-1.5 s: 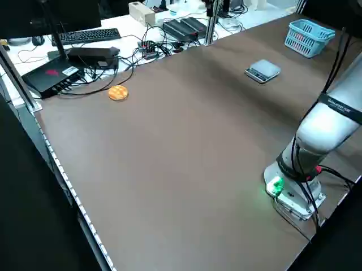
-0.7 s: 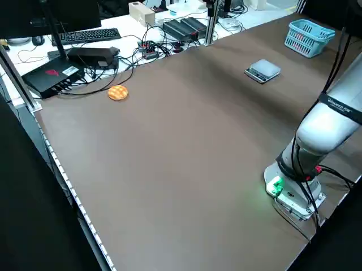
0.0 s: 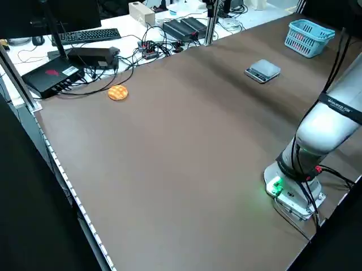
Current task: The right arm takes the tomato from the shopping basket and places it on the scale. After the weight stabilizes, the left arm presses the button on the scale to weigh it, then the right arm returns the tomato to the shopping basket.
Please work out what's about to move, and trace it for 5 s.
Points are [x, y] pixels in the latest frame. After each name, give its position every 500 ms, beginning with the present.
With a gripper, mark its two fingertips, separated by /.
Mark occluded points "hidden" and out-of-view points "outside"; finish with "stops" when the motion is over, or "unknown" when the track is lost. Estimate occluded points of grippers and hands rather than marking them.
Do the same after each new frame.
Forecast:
red tomato: hidden hidden hidden hidden hidden hidden hidden hidden hidden [302, 18] [294, 27]
right gripper: outside outside outside [300, 29]/[309, 31] [299, 33]/[308, 34] [300, 35]/[306, 37] [301, 36]/[304, 37] [301, 35]/[304, 36] [301, 27]/[304, 28] [300, 18]/[303, 19] [294, 25]/[296, 26]

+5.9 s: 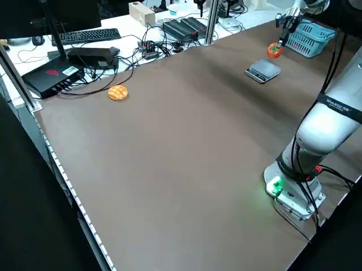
red tomato: [275, 50] [273, 53] [272, 57] stops
left gripper: [201, 17]/[227, 18] [203, 18]/[228, 20] [206, 19]/[228, 22] [207, 20]/[228, 24] [209, 21]/[226, 26] [208, 22]/[224, 28] [210, 23]/[226, 29] [212, 24]/[228, 29] [214, 26]/[230, 30] [216, 28]/[231, 32] [217, 29]/[232, 33]
right gripper: [278, 46]/[280, 47] [276, 49]/[278, 51] [273, 53]/[276, 54] [272, 54]/[275, 55] [272, 53]/[275, 54] [272, 47]/[275, 48] outside outside outside outside outside

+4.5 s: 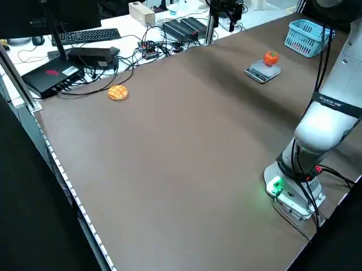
left gripper: [215, 28]/[231, 32] [217, 29]/[232, 33] [220, 32]/[234, 35] [228, 37]/[238, 40] [236, 43]/[242, 45] [245, 49]/[247, 49] [249, 56]/[251, 56] [253, 63]/[255, 63] [257, 69]/[259, 69] [258, 73]/[260, 73] [258, 74]/[260, 75]

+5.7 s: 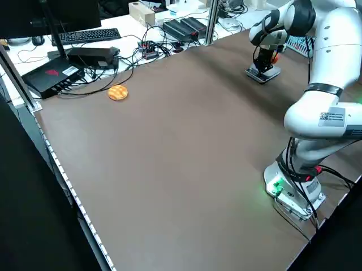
left gripper: [258, 76]/[260, 77] [258, 76]/[260, 77] [252, 72]/[254, 72] [245, 67]/[247, 67] [230, 56]/[239, 56] [213, 44]/[230, 44] [203, 36]/[224, 36] [199, 30]/[221, 30] [195, 25]/[217, 24] stops

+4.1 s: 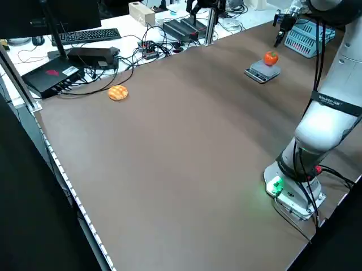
red tomato: [271, 58] [271, 58] [271, 58] [271, 59] [272, 53] [274, 44] [276, 35] [298, 19] [305, 19] [309, 23] [308, 28]
left gripper: [194, 24]/[217, 24] [195, 24]/[216, 23] [195, 24]/[215, 23] [196, 25]/[215, 23] [198, 26]/[216, 23] [200, 27]/[217, 23] [203, 28]/[219, 23] [202, 24]/[219, 19] [203, 23]/[221, 18] stops
right gripper: [274, 46]/[276, 47] [273, 50]/[276, 51] [273, 53]/[275, 54] [272, 54]/[275, 56] [273, 49]/[276, 51] [275, 40]/[278, 42] [277, 32]/[279, 33] [297, 17]/[300, 18] [304, 17]/[307, 18] [308, 21]/[310, 22] [308, 26]/[310, 27]

